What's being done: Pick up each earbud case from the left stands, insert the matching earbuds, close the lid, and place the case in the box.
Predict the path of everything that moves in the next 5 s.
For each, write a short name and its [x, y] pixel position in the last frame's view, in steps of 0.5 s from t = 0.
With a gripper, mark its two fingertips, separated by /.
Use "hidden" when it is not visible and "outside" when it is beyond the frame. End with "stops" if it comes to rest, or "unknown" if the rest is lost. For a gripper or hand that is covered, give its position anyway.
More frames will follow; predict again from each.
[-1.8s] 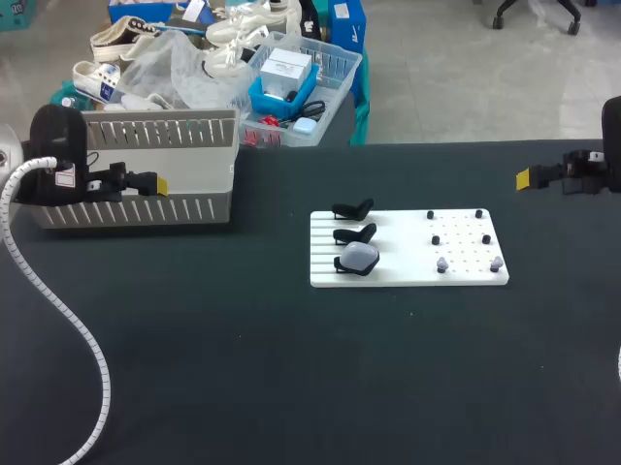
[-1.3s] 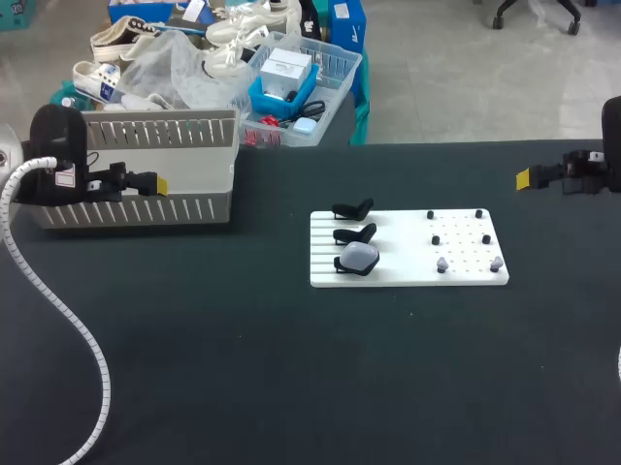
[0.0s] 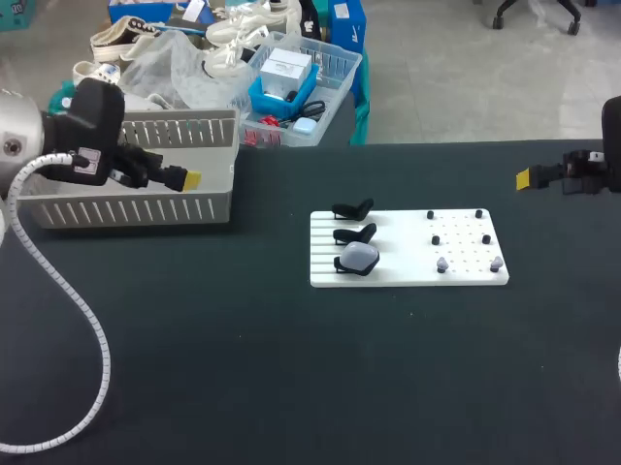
robot's left gripper: [161, 164]/[197, 181] [202, 156]/[220, 192] [245, 168]/[249, 208] [277, 188]/[277, 228] [290, 206]/[292, 231] [303, 223]/[306, 249] [319, 233]/[322, 254] [328, 240]/[331, 263] [337, 249]/[341, 269] [345, 249]/[350, 268] [349, 250]/[353, 267]

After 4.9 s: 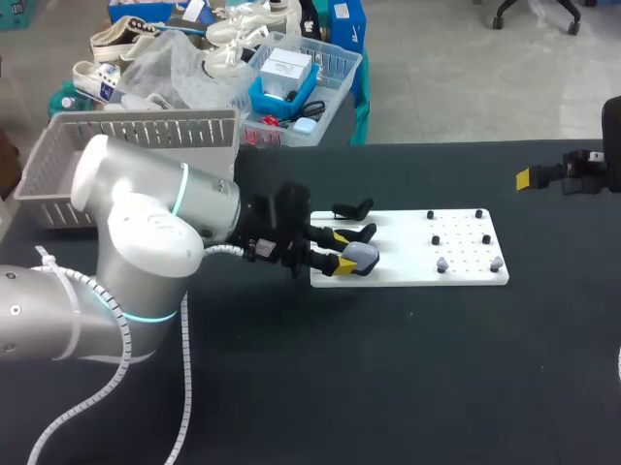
lavender earbud case: [359, 257] [359, 257] [359, 256] [354, 229] [345, 209] [350, 216] [356, 222] [363, 227] [373, 234] [382, 241] [384, 241]
robot's left gripper: [349, 250]/[353, 267] [350, 251]/[353, 266] [350, 253]/[353, 264] [347, 227]/[349, 238] [340, 204]/[340, 216] [341, 211]/[341, 225] [356, 222]/[357, 237] [358, 223]/[359, 238] [358, 223]/[360, 239] [378, 238]/[380, 253] [378, 236]/[380, 250]
robot's right gripper: [521, 184]/[563, 188] [521, 184]/[563, 188] [521, 184]/[563, 188] [521, 184]/[563, 188] [521, 184]/[563, 188] [521, 184]/[563, 188] [521, 184]/[563, 188] [521, 184]/[563, 188] [521, 184]/[563, 188] [515, 213]/[557, 210] [492, 247]/[533, 237]

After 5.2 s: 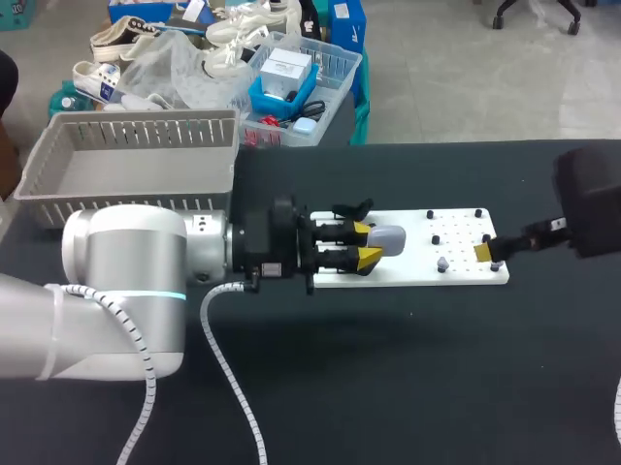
robot's right gripper: [480, 255]/[521, 243] [443, 260]/[484, 248] [421, 265]/[462, 254] [403, 261]/[443, 251] [397, 256]/[436, 247] [395, 253]/[435, 244] [395, 249]/[435, 240] [396, 227]/[436, 217] [452, 222]/[494, 213] [483, 251]/[528, 237] [485, 266]/[524, 251]

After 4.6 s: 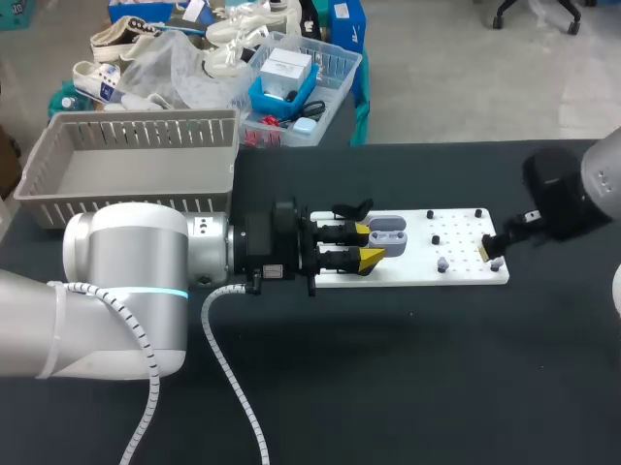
robot's right gripper: [486, 256]/[531, 241] [485, 266]/[521, 252] [490, 265]/[515, 254] [489, 268]/[511, 258] [492, 268]/[510, 259] [496, 266]/[504, 262] [491, 271]/[513, 261] [493, 271]/[512, 262] [495, 270]/[510, 263] [498, 268]/[507, 264] [494, 256]/[502, 252]

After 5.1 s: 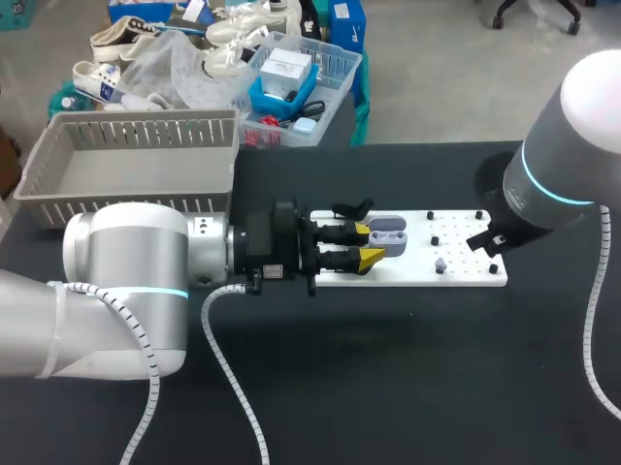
robot's right gripper: [494, 251]/[502, 247] [482, 240]/[491, 236] [469, 241]/[477, 235] [449, 235]/[457, 229] [429, 228]/[436, 222] [426, 224]/[433, 218] [427, 222]/[435, 217] [434, 222]/[444, 220] [414, 221]/[424, 217] [414, 221]/[424, 218] [437, 212]/[448, 210]

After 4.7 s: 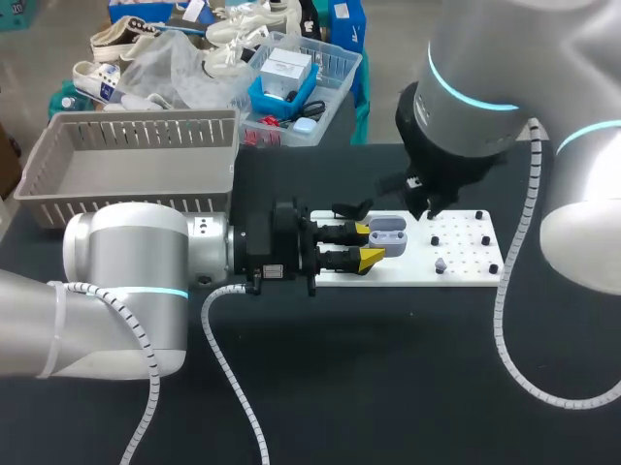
lavender earbud: hidden hidden [413, 214] [403, 217] [401, 215] [400, 221] [399, 224] [399, 227] stops
robot's right gripper: [421, 213]/[432, 211] [439, 214]/[450, 212] [412, 225]/[423, 225] [402, 221]/[413, 220] [399, 222]/[410, 222] [403, 225]/[414, 227] [400, 227]/[410, 229] [399, 230]/[410, 232] stops

